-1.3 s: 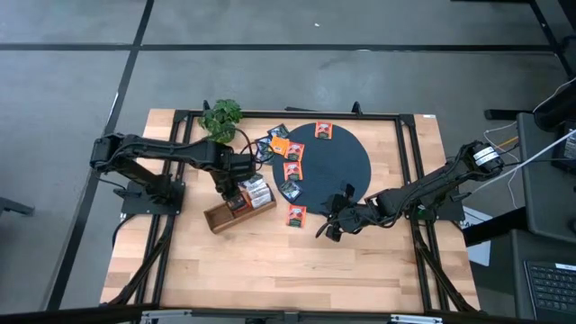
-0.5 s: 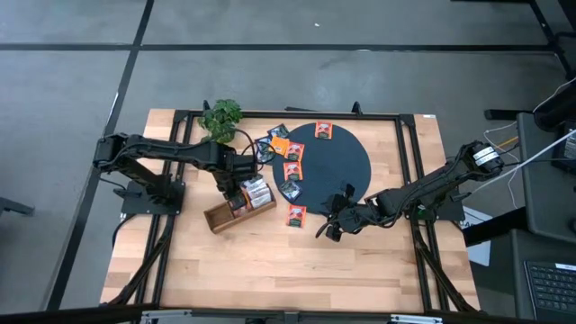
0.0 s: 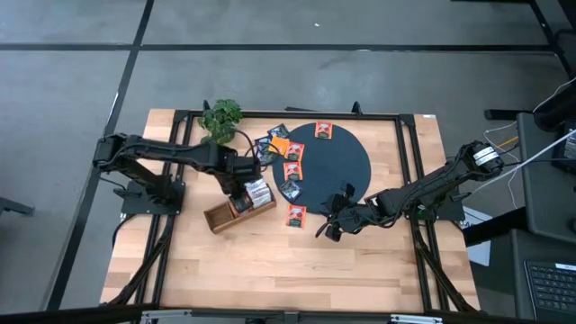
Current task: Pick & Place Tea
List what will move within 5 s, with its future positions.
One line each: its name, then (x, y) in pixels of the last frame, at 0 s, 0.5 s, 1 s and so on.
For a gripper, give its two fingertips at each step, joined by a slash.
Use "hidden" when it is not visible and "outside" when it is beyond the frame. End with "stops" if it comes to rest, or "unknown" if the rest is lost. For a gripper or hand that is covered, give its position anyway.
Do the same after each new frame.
red tea bag: (296, 216) (296, 216) (296, 216) (296, 216) (296, 216) (296, 216) (295, 218) (291, 226) (287, 229) (289, 228) (288, 225)
robot's left gripper: (241, 197)/(242, 200) (267, 206)/(268, 209) (278, 210)/(279, 213) (285, 212)/(285, 215) (291, 217)/(291, 219) (290, 219)/(290, 222) (284, 224)/(283, 227) (278, 232)/(277, 235) (277, 236)/(277, 237) (280, 234)/(279, 235) (282, 229)/(281, 229)
robot's right gripper: (319, 212)/(321, 205) (317, 215)/(319, 208) (317, 217)/(319, 210) (315, 214)/(318, 207) (314, 213)/(317, 207) (316, 221)/(318, 215) (316, 216)/(319, 211) (305, 233)/(308, 228) (297, 234)/(302, 226) (295, 226)/(299, 220) (297, 226)/(297, 225)

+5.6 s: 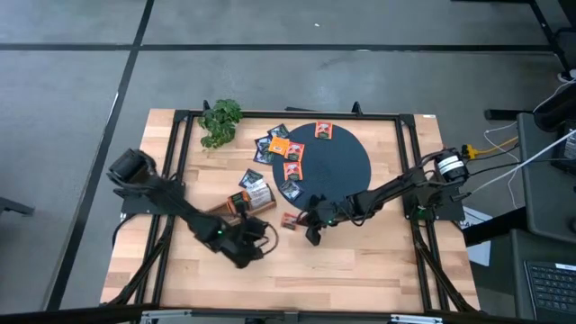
red tea bag: (290, 221) (293, 199) (294, 181) (295, 179) (294, 177) (292, 177) (289, 178) (289, 181) (288, 189) (275, 198) (262, 197)
robot's left gripper: (269, 222)/(269, 223) (278, 210)/(279, 213) (280, 183)/(282, 191) (281, 174)/(284, 183) (282, 176)/(284, 186) (283, 175)/(283, 185) (283, 179)/(283, 180) (284, 181)/(284, 181) (285, 188)/(285, 188) (270, 200)/(270, 200) (253, 211)/(254, 211)
robot's right gripper: (297, 222)/(297, 222) (299, 201)/(299, 201) (300, 183)/(300, 183) (299, 183)/(299, 183) (299, 182)/(299, 182) (295, 182)/(296, 181) (293, 183)/(293, 182) (293, 184)/(293, 183) (298, 196)/(300, 188) (319, 207)/(320, 199) (331, 207)/(334, 199)

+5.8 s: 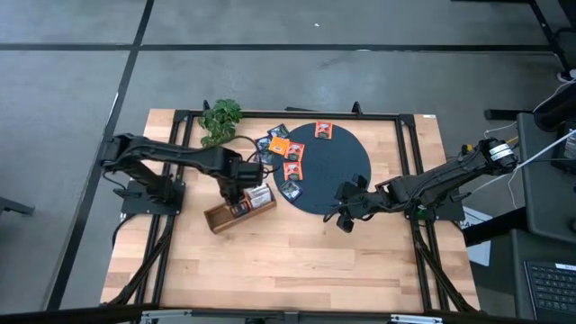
robot's left gripper: (236, 203)/(237, 203) (238, 202)/(238, 202) (241, 203)/(241, 203) (240, 199)/(242, 204) (254, 183)/(256, 190) (294, 193)/(295, 200) (297, 186)/(298, 190) (286, 184)/(286, 185) (278, 188)/(278, 188) (278, 192)/(278, 192) (282, 196)/(282, 196)
robot's right gripper: (331, 206)/(334, 199) (332, 206)/(335, 199) (332, 206)/(335, 198) (332, 203)/(334, 195) (336, 207)/(340, 200) (327, 201)/(330, 195) (319, 198)/(322, 192) (310, 199)/(312, 193) (308, 198)/(311, 193) (310, 202)/(312, 195) (310, 216)/(308, 209)

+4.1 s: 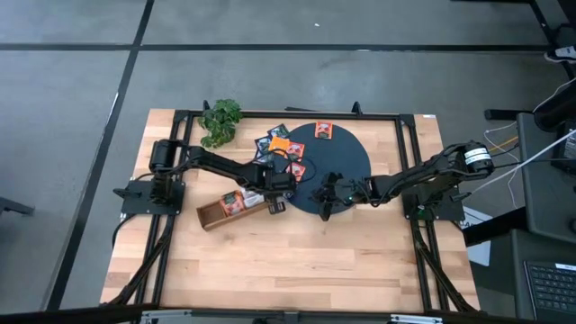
dark blue tea bag: (286, 192) (287, 194) (288, 201) (289, 209) (290, 211) (293, 217) (303, 229) (309, 217) (307, 202) (302, 197) (292, 199)
robot's left gripper: (278, 190)/(278, 190) (278, 192)/(279, 192) (282, 199)/(282, 199) (282, 207)/(282, 207) (282, 206)/(282, 207) (286, 206)/(286, 206) (288, 217)/(286, 220) (299, 199)/(298, 204) (302, 197)/(303, 200) (302, 202)/(302, 202) (291, 203)/(291, 203)
robot's right gripper: (308, 198)/(311, 193) (310, 204)/(311, 197) (307, 215)/(305, 208) (297, 214)/(295, 208) (296, 213)/(296, 212) (299, 217)/(299, 217) (313, 231)/(313, 231) (320, 219)/(320, 219) (318, 206)/(318, 206) (312, 200)/(312, 200) (313, 208)/(314, 202)

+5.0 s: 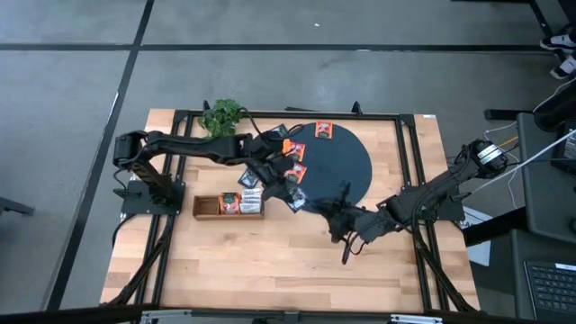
dark blue tea bag: (295, 199) (245, 194) (219, 194) (207, 195) (205, 197) (205, 198) (206, 199) hidden hidden hidden hidden
robot's left gripper: (293, 202)/(292, 203) (246, 200)/(246, 200) (211, 199)/(211, 199) (203, 199)/(203, 199) (202, 200)/(202, 200) (201, 197)/(201, 199) (201, 189)/(202, 195) (212, 207)/(213, 213) (209, 216)/(209, 216) (209, 212)/(209, 212) (217, 214)/(217, 214)
robot's right gripper: (312, 207)/(313, 202) (322, 214)/(323, 207) (325, 212)/(327, 206) (326, 211)/(327, 204) (324, 206)/(326, 200) stops

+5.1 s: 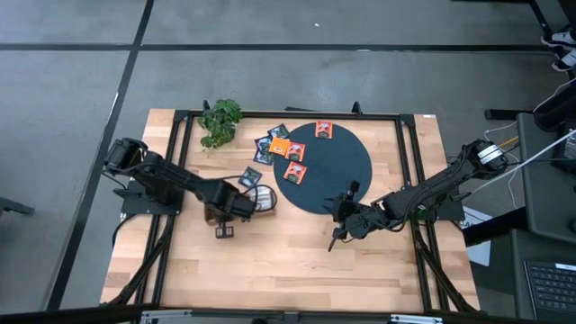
robot's left gripper: (227, 216)/(227, 216) (233, 215)/(233, 215) (250, 178)/(250, 178) (263, 145)/(263, 146) (282, 141)/(282, 141) (286, 147)/(286, 147) (289, 165)/(289, 165) (288, 175)/(288, 175) (288, 176)/(288, 176) (287, 175)/(287, 175) (284, 169)/(284, 169)
robot's right gripper: (323, 206)/(325, 200) (320, 203)/(322, 197) (313, 186)/(315, 180) (311, 174)/(313, 168) (306, 169)/(310, 159) (306, 168)/(312, 160) (302, 173)/(310, 169) (301, 168)/(309, 164) (301, 167)/(308, 163) (297, 169)/(304, 167) (299, 168)/(300, 168)

